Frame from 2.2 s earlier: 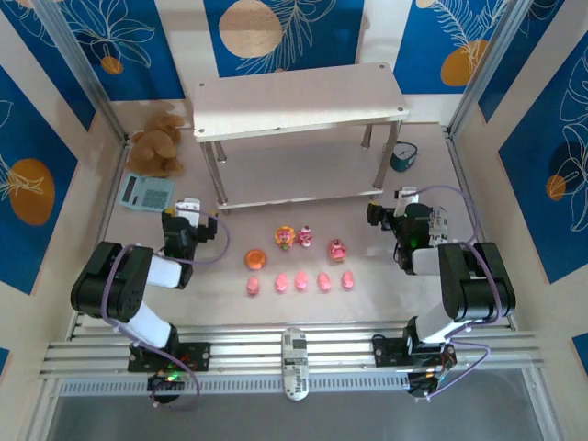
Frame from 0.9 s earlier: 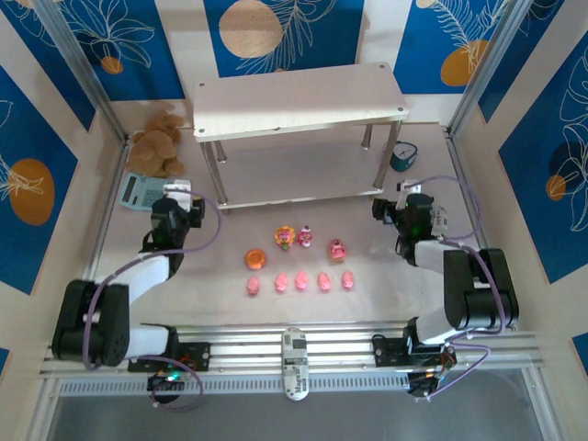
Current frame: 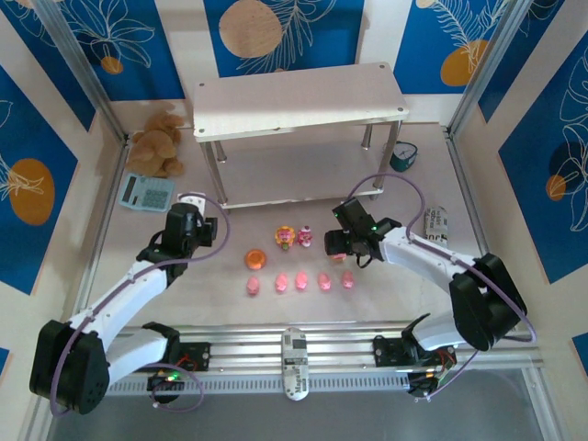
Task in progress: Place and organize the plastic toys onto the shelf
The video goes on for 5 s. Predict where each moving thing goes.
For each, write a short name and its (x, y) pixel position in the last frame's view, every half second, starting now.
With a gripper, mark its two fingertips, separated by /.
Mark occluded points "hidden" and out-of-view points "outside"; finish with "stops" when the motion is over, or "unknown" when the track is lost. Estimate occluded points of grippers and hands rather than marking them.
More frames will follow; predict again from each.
robot's right gripper: (333, 243)/(358, 241) (330, 256)/(354, 254) (328, 255)/(350, 253) (332, 253)/(343, 251) (336, 234)/(348, 233) (338, 196)/(351, 195) (339, 187)/(351, 186) (336, 180)/(349, 179) (337, 178)/(350, 177) (336, 182)/(355, 180) (338, 186)/(361, 183)

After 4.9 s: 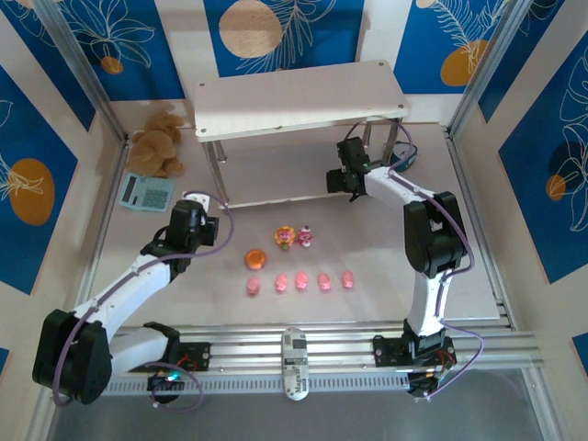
robot's left gripper: (194, 218)/(211, 220) (196, 220)/(213, 222) (211, 227)/(227, 231) stops
robot's right gripper: (335, 183)/(358, 181) (334, 198)/(359, 194) (309, 244)/(331, 240) (299, 238)/(320, 234) (297, 234)/(317, 230) (296, 233)/(313, 229) (298, 233)/(311, 230) (299, 233)/(310, 230) (304, 229)/(314, 227) (308, 192)/(318, 190) (310, 184)/(320, 181)

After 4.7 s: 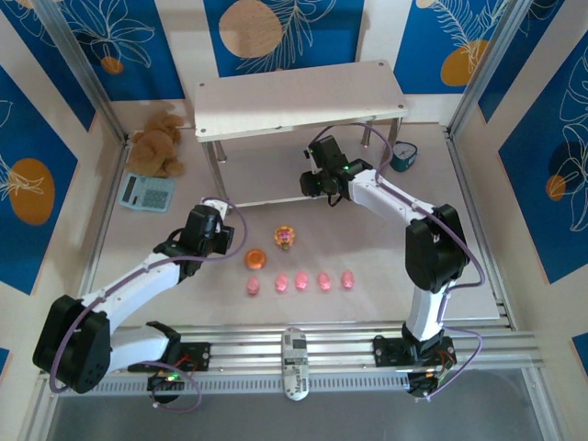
robot's right gripper: (308, 185)/(318, 182) (310, 182)/(320, 179) (309, 177)/(319, 175) (308, 178)/(324, 175) (308, 182)/(327, 178) (311, 204)/(332, 200) (281, 240)/(305, 233) (272, 240)/(296, 234) (273, 241)/(295, 235) stops

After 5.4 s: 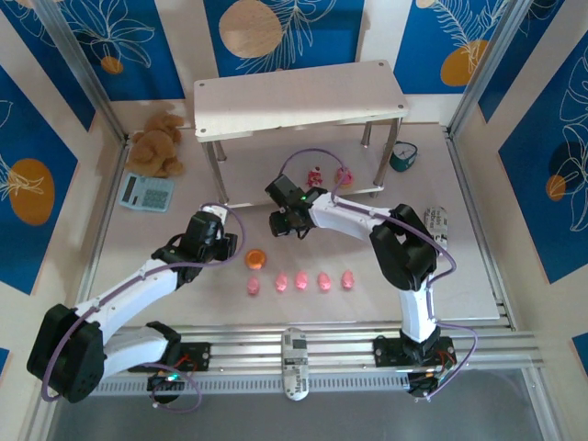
yellow flower figurine: (287, 223) hidden hidden hidden (286, 181) (286, 181) (286, 181) hidden hidden hidden (286, 181)
robot's left gripper: (211, 234)/(230, 238) (211, 234)/(229, 238) (211, 234)/(229, 238) (210, 234)/(229, 238) (210, 234)/(229, 238) (210, 234)/(228, 237) (209, 234)/(228, 237) (209, 234)/(227, 238) (214, 239)/(234, 243) (240, 261)/(261, 268) (249, 255)/(272, 263)
robot's right gripper: (279, 228)/(293, 223) (274, 196)/(288, 192) (279, 189)/(291, 185) (280, 186)/(292, 183) (279, 184)/(291, 181) (278, 185)/(293, 181) (277, 190)/(297, 184) (276, 191)/(298, 183) (288, 205)/(312, 198) (338, 206)/(364, 208) (343, 203)/(368, 207)

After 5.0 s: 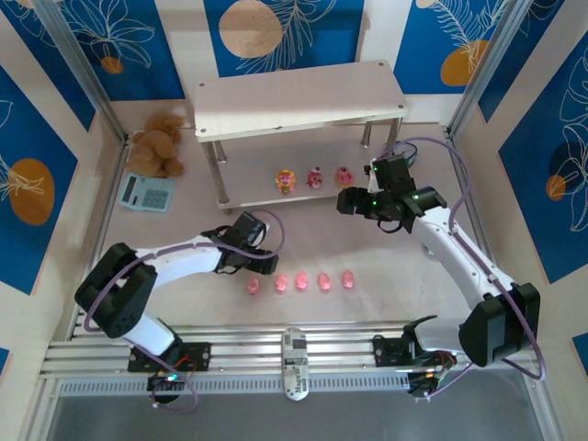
robot's left gripper: (249, 255)/(272, 263) (247, 259)/(268, 266) (245, 261)/(267, 268) (249, 257)/(271, 265) (252, 257)/(267, 264) (252, 255)/(266, 261) (254, 245)/(267, 251) (253, 256)/(270, 263) (255, 253)/(275, 261) stops

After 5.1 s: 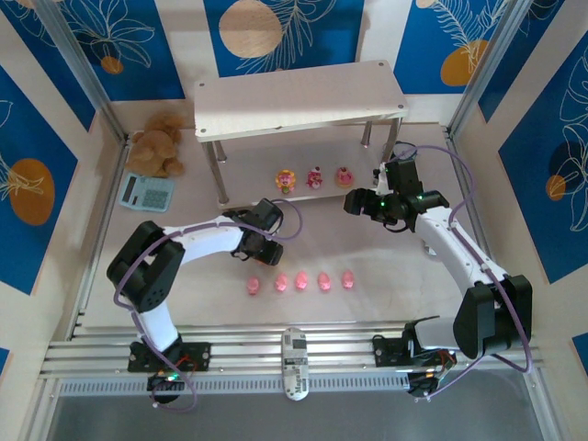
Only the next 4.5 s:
robot's left gripper: (260, 251)/(274, 257) (256, 249)/(270, 256) (251, 216)/(265, 222) (250, 196)/(263, 200) (251, 183)/(265, 188) (251, 184)/(265, 189) (248, 183)/(266, 190) (245, 183)/(266, 191) (244, 178)/(266, 185) (241, 185)/(263, 191)

